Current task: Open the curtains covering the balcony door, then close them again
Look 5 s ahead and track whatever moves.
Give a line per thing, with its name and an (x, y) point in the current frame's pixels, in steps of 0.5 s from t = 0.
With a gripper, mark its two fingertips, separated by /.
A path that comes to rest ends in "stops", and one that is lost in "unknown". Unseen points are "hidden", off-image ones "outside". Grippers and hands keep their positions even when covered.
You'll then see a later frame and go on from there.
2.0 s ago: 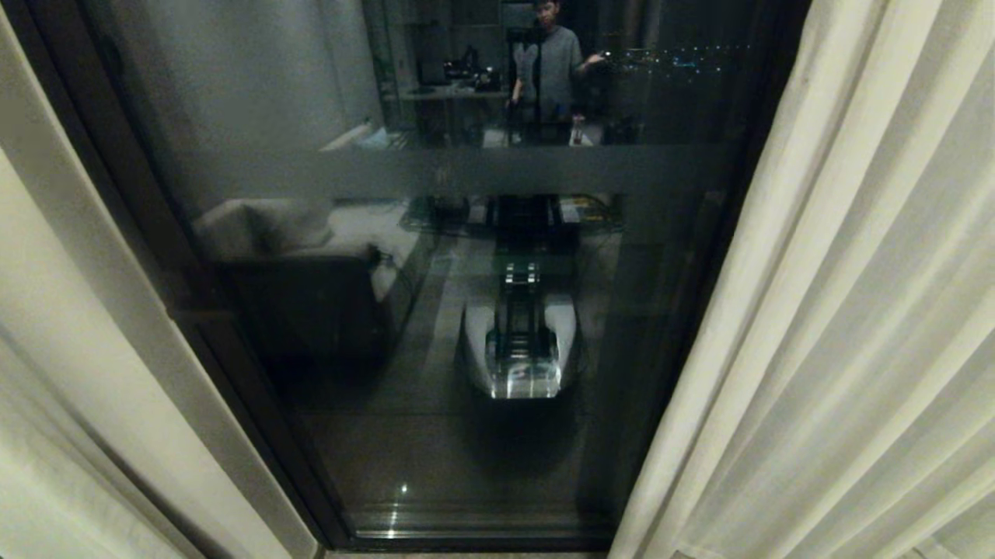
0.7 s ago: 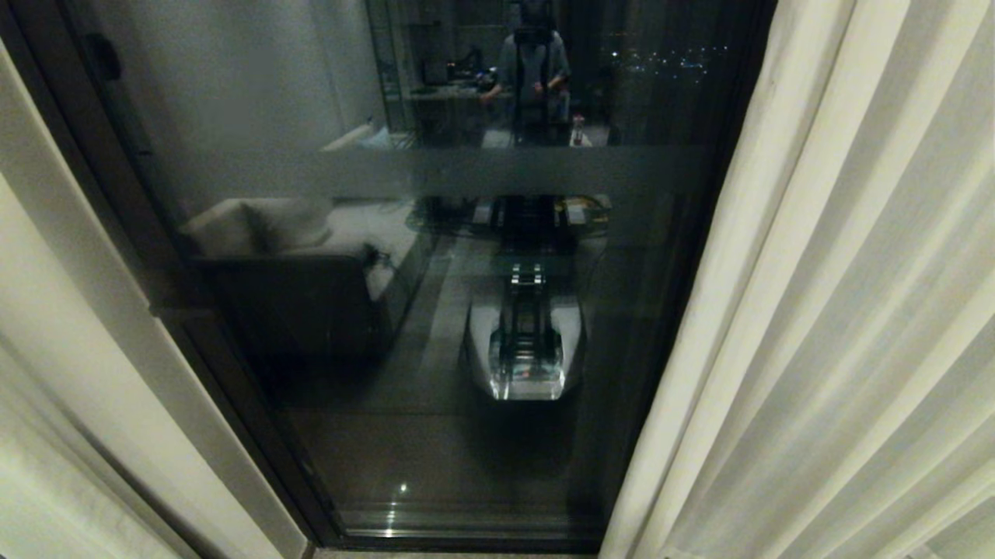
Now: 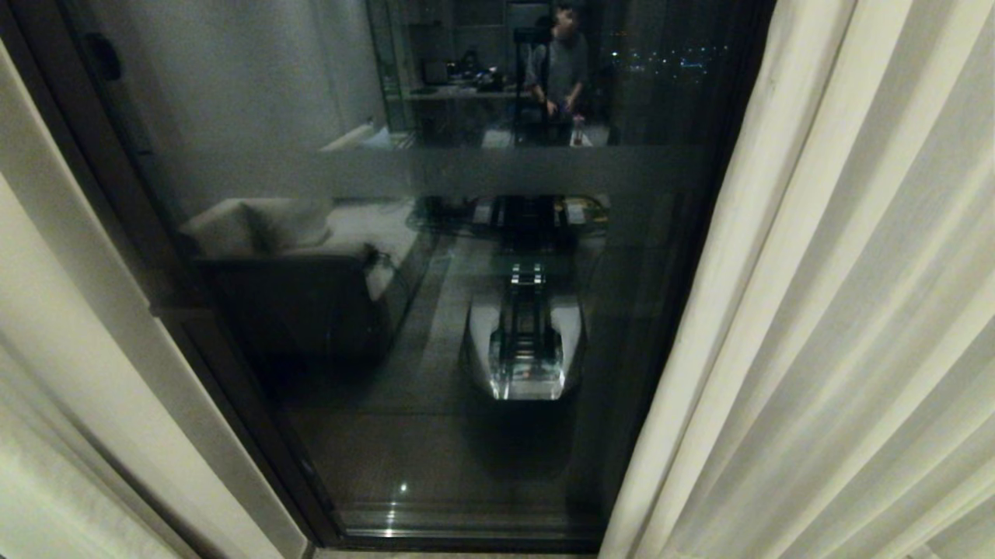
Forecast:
right gripper: outside outside outside outside (921, 194)/(927, 183) (869, 153)/(874, 142) (817, 111)/(822, 101) (778, 82)/(782, 72) (764, 78)/(770, 70) (772, 72)/(778, 65) (817, 65)/(823, 57)

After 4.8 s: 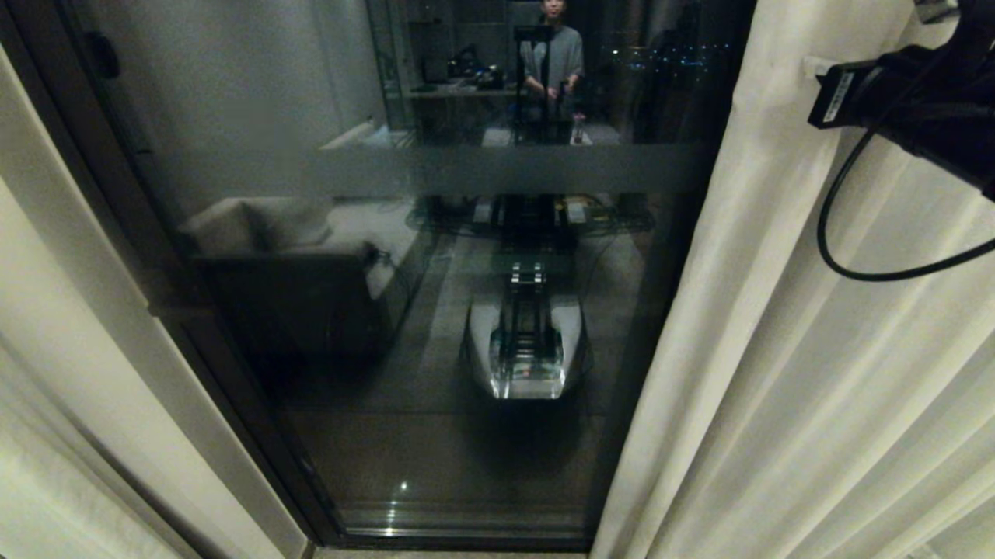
white sheer curtain: (832, 303) (846, 308) (863, 314) (863, 309) (852, 302) (852, 305) (856, 313) (861, 322) (867, 326) (865, 326) (858, 324)
right gripper: (801, 67)/(807, 59) (844, 66)/(851, 58) (900, 78)/(906, 68) (911, 81)/(917, 72) (916, 86)/(923, 76) (925, 90)/(931, 81) (942, 93)/(948, 84) outside outside outside outside

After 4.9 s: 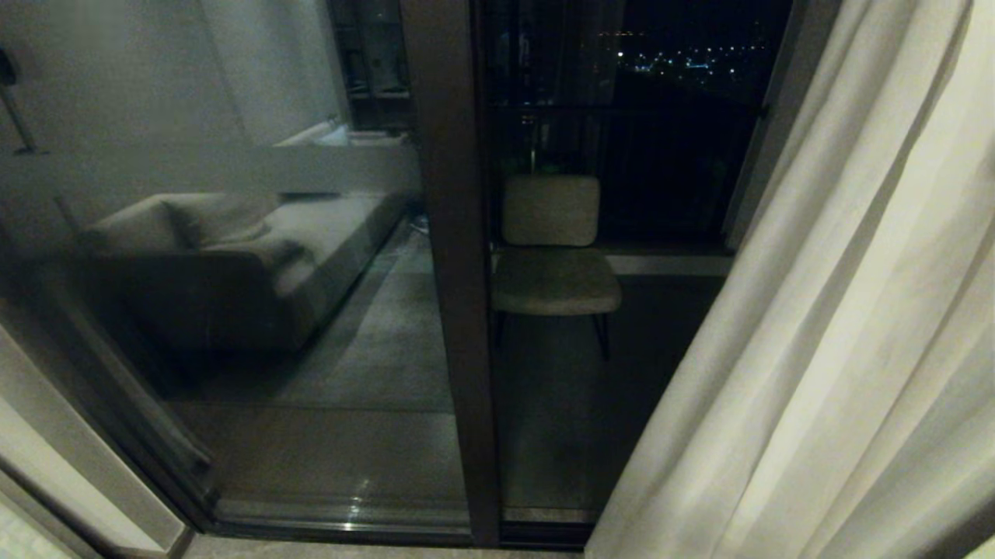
white sheer curtain: (858, 325) (858, 322) (857, 319) (854, 317) (851, 315) (843, 312) (844, 312) (855, 314) (856, 314) (858, 315) (867, 317)

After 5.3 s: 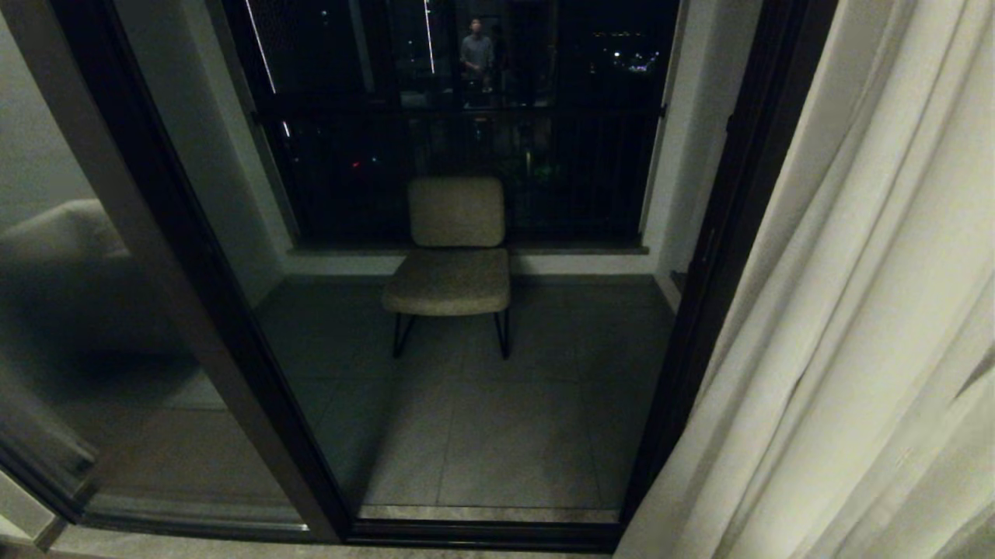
right gripper: outside outside outside outside (970, 191)/(976, 182) (963, 274)/(969, 265) (929, 360)/(936, 351) (944, 360)/(975, 343) (964, 325)/(981, 308) (905, 215)/(923, 197) (843, 114)/(859, 98)

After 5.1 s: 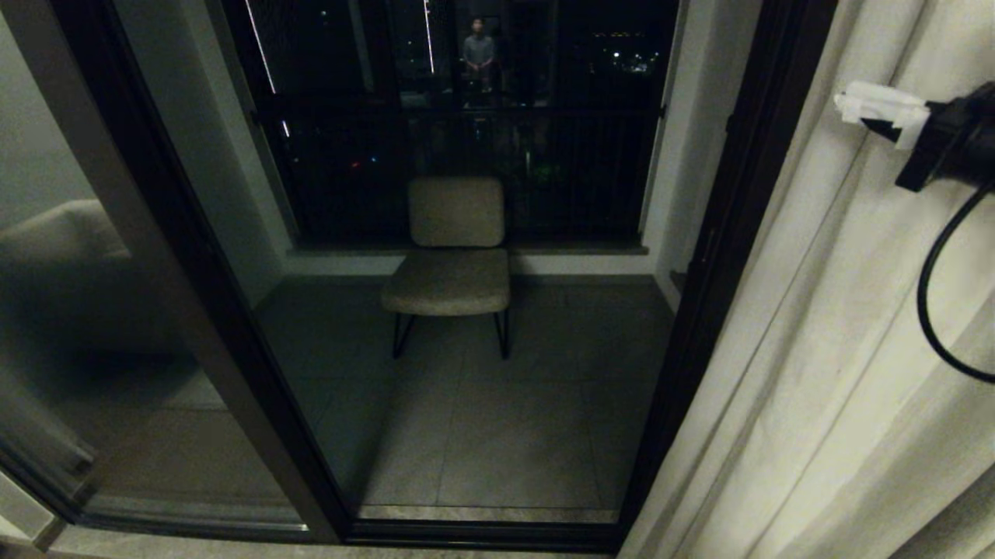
white sheer curtain: (866, 317) (872, 318) (885, 330) (897, 342) (900, 346) (898, 340) (892, 333) stops
right gripper: (835, 101)/(850, 85) (884, 95)/(903, 78) (931, 95)/(944, 81) (975, 95)/(983, 84) (976, 98)/(984, 87) outside outside outside outside outside outside

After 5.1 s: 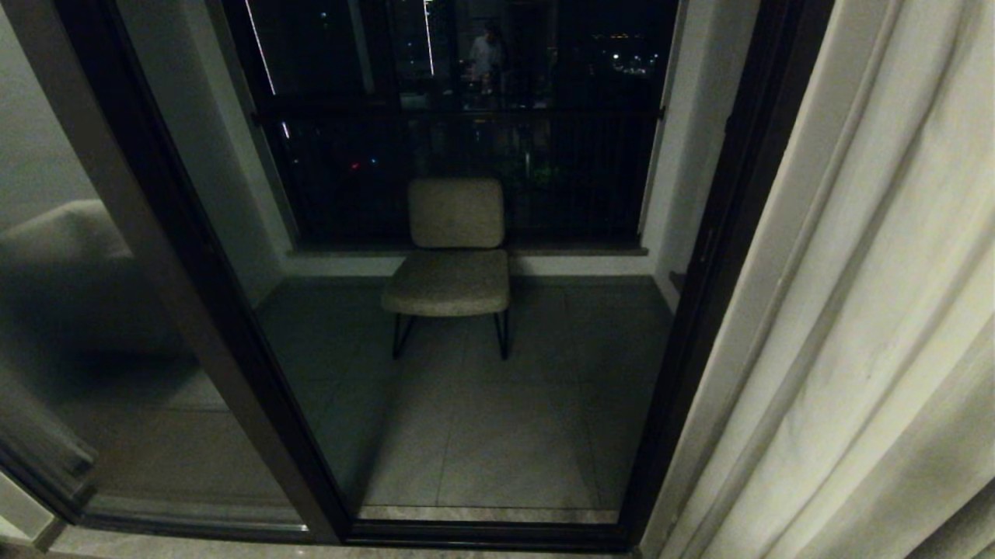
right gripper: outside outside outside outside outside outside outside outside outside (923, 82)/(930, 73) (931, 59)/(939, 50)

